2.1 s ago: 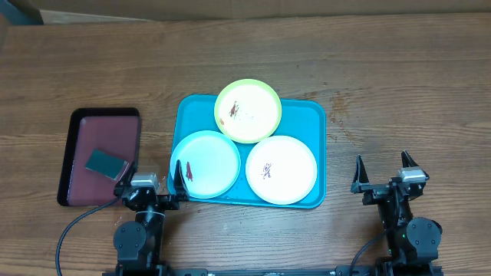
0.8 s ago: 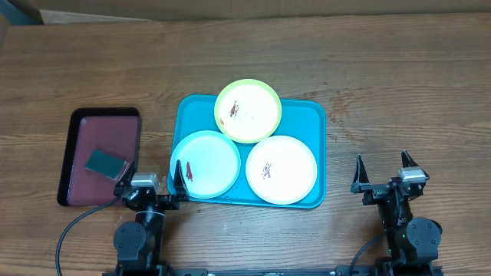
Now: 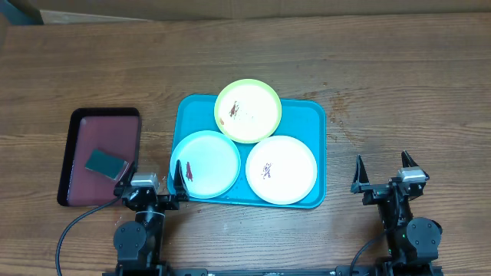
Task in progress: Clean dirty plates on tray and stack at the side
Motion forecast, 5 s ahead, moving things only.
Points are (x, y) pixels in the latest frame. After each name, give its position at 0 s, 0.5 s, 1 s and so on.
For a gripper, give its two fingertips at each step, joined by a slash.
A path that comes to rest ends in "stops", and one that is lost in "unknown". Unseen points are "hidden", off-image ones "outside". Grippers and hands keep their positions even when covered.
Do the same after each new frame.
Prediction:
robot's left gripper: (136, 162)/(177, 161) (156, 156)/(191, 161) (141, 147)/(181, 154) (73, 117)/(118, 98) (45, 108)/(91, 85) (62, 145)/(96, 114) (83, 184)/(100, 148) (90, 182)/(106, 149) (96, 180)/(108, 157) (94, 182)/(109, 152) (109, 174)/(111, 171)

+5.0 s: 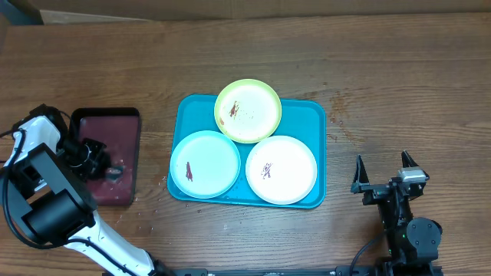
green and pink sponge: (110, 171) (110, 171) (111, 170) (108, 169) (108, 168) (108, 168) (109, 168) (110, 169) (107, 167) (102, 164) (103, 165)
robot's left gripper: (108, 175)/(111, 170) (108, 191)/(124, 159) (122, 175)/(122, 175) (100, 175)/(108, 159) (88, 177)/(105, 147) (91, 168)/(98, 156) (107, 184)/(118, 162) (106, 184)/(121, 154) (101, 165)/(102, 165) (85, 175)/(101, 147) (84, 180)/(101, 152)

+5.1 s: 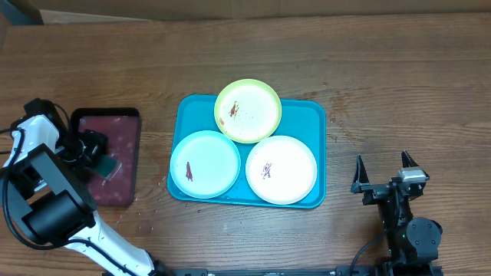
green and pink sponge: (103, 165) (104, 166) (106, 169) (108, 166) (86, 142) (88, 128) (100, 130) (112, 134) (115, 166) stops
robot's left gripper: (89, 182)/(106, 151) (110, 169)/(110, 169) (103, 183)/(119, 152) (107, 165)/(108, 164) (85, 142)/(85, 141) (86, 128)/(86, 127) (101, 142)/(101, 142) (110, 138)/(111, 138) (113, 163)/(113, 163) (96, 169)/(124, 149) (104, 164)/(116, 155)

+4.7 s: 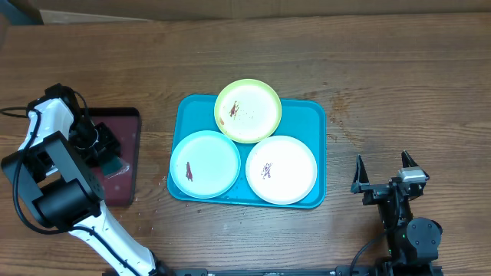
green and pink sponge: (114, 165) (114, 166) (96, 139) (90, 127) (77, 122) (74, 124) (74, 120) (69, 112) (71, 112) (88, 129) (72, 117)
robot's left gripper: (102, 164)/(118, 152) (109, 162)/(112, 160) (92, 132)/(92, 131) (81, 112)/(82, 112) (79, 130)/(79, 130) (67, 106)/(67, 106) (84, 124)/(84, 123) (70, 114)/(71, 114) (36, 78)/(36, 78) (101, 143)/(101, 143) (73, 121)/(74, 121)

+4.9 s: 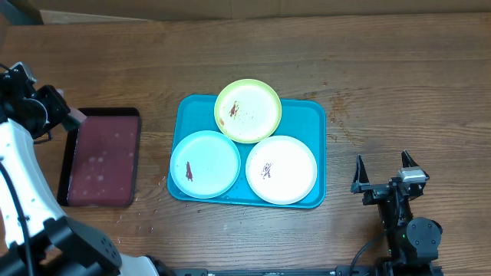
green and pink sponge: (70, 113) (80, 135) (96, 110) (113, 85) (187, 133) (208, 156) (212, 161) (214, 164) stops
robot's left gripper: (64, 109)/(64, 109) (72, 125)/(72, 124) (88, 142)/(88, 142) (98, 69)/(98, 69) (195, 127)/(195, 127) (204, 149)/(204, 148) (209, 158)/(210, 158) (211, 156)/(211, 156) (210, 159)/(210, 159) stops
robot's right gripper: (359, 156)/(402, 152) (359, 156)/(402, 152) (359, 156)/(402, 152) (359, 156)/(402, 153) (359, 156)/(402, 152) (359, 156)/(402, 153) (359, 156)/(402, 153) (359, 173)/(397, 146) (365, 152)/(411, 134) (314, 102)/(333, 105) (258, 131)/(272, 127)

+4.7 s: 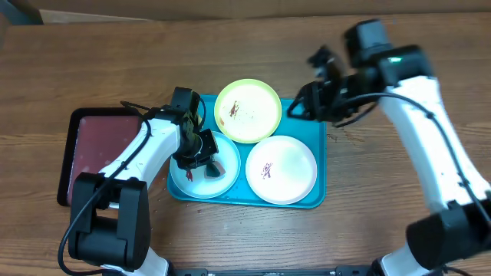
green and pink sponge: (213, 168) (213, 168) (213, 169) (213, 169) (213, 169) (213, 167) (217, 165) (219, 167) (214, 175) (203, 173) (205, 151)
robot's left gripper: (210, 160)/(210, 160) (209, 161)/(209, 161) (208, 162)/(209, 162) (208, 162)/(209, 162) (208, 162)/(209, 162) (209, 160)/(209, 160) (211, 159)/(221, 155) (213, 164)/(217, 163) (207, 171)/(208, 171) (183, 178)/(183, 178) (191, 141)/(192, 141)
robot's right gripper: (287, 117)/(301, 117) (246, 133)/(262, 128) (234, 151)/(250, 145) (234, 151)/(247, 147) (237, 154)/(246, 151) (241, 154)/(242, 153) stops

